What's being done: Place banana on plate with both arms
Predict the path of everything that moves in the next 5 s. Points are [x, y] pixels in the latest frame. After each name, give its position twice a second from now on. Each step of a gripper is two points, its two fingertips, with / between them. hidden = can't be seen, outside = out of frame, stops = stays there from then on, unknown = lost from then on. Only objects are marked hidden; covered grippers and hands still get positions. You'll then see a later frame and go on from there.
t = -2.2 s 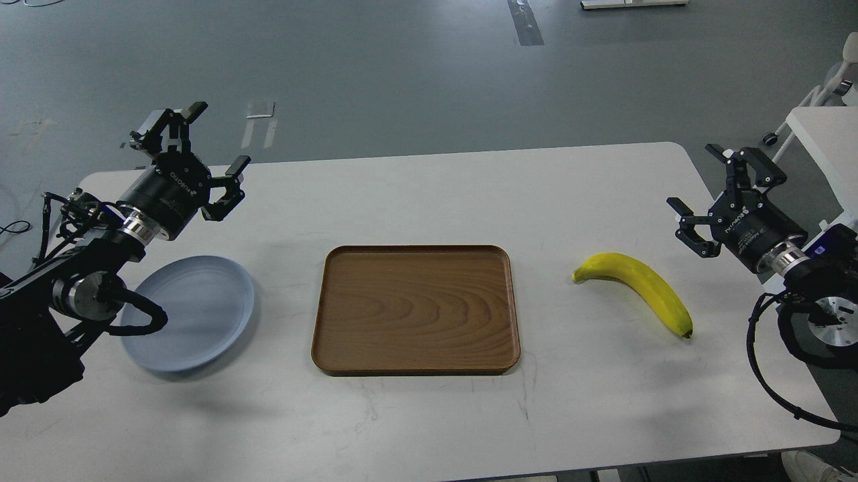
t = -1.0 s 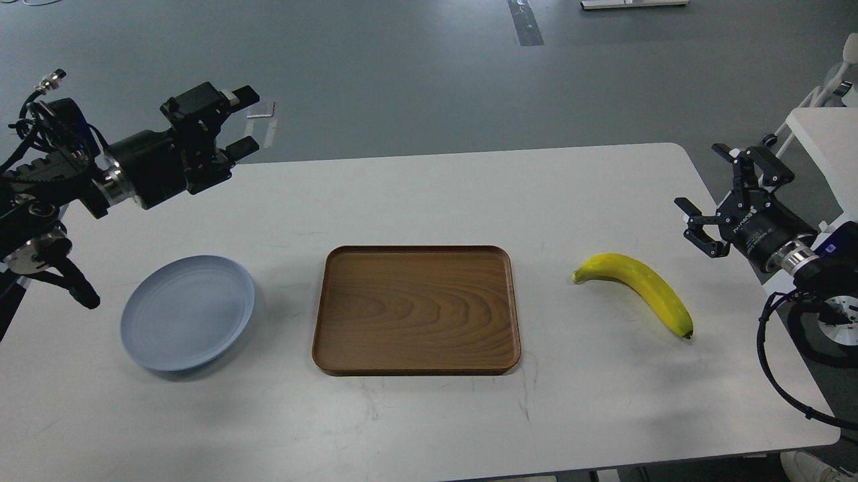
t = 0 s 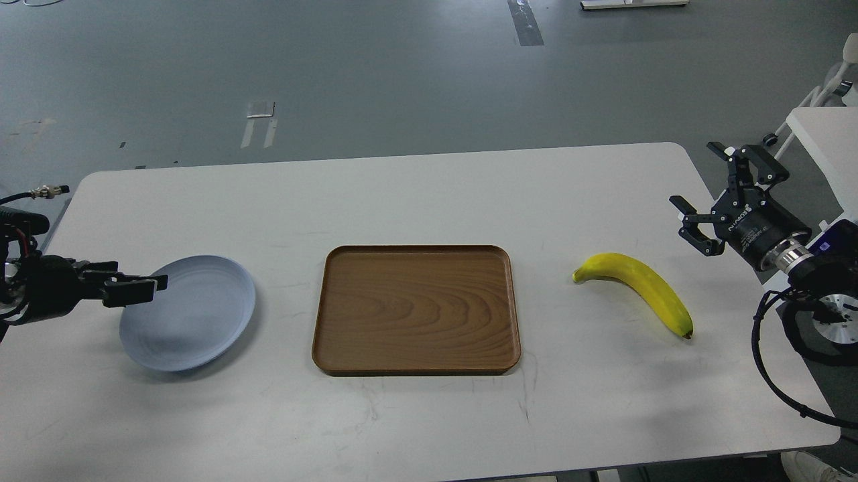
light blue plate: [188, 313] [189, 313] [190, 313] [193, 310] [259, 268] [384, 243] [434, 291] [432, 304] stops
robot's left gripper: [167, 280]/[121, 269] [155, 299]/[110, 294] [147, 309]/[127, 308] [140, 306]/[140, 306] [191, 223]/[191, 223] [370, 211]/[370, 211] [403, 249]/[403, 249] [412, 271]/[375, 252] [400, 139]/[371, 164] [159, 89]/[196, 140] [123, 75]/[169, 125]
robot's right gripper: [717, 143]/[680, 192] [720, 142]/[682, 191] [719, 145]/[682, 194] [720, 144]/[682, 193] [724, 140]/[686, 189] [745, 137]/[706, 187] [767, 136]/[727, 187] [766, 136]/[725, 187] [764, 134]/[723, 185] [757, 130]/[719, 182] [655, 130]/[675, 163]

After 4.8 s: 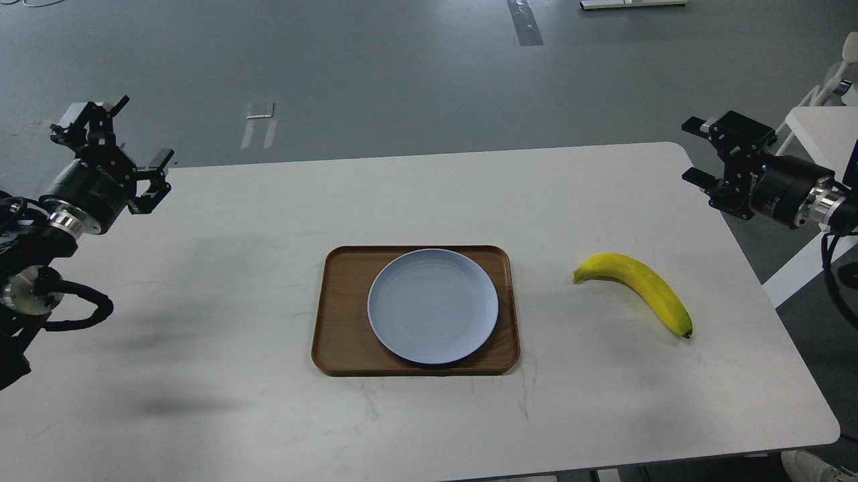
yellow banana: [641, 285] [641, 285] [641, 285] [637, 283] [634, 278] [545, 267] [432, 270] [442, 276] [432, 288] stops
robot's left gripper: [116, 96]/[162, 145] [181, 77]/[222, 128] [199, 70]/[239, 122] [196, 69]/[236, 120] [193, 64]/[234, 116] [196, 47]/[239, 101] [194, 39]/[238, 94] [189, 38]/[233, 93] [190, 38]/[234, 93] [188, 37]/[232, 92] [212, 50]/[253, 103]
robot's right gripper: [693, 120]/[690, 168] [625, 191]/[667, 187] [642, 268]/[684, 246] [627, 284]/[648, 269] [640, 279]/[640, 279] [553, 197]/[553, 197] [438, 266]/[438, 266] [448, 276]/[453, 272] [423, 280]/[452, 266] [388, 220]/[429, 213] [560, 62]/[559, 115]

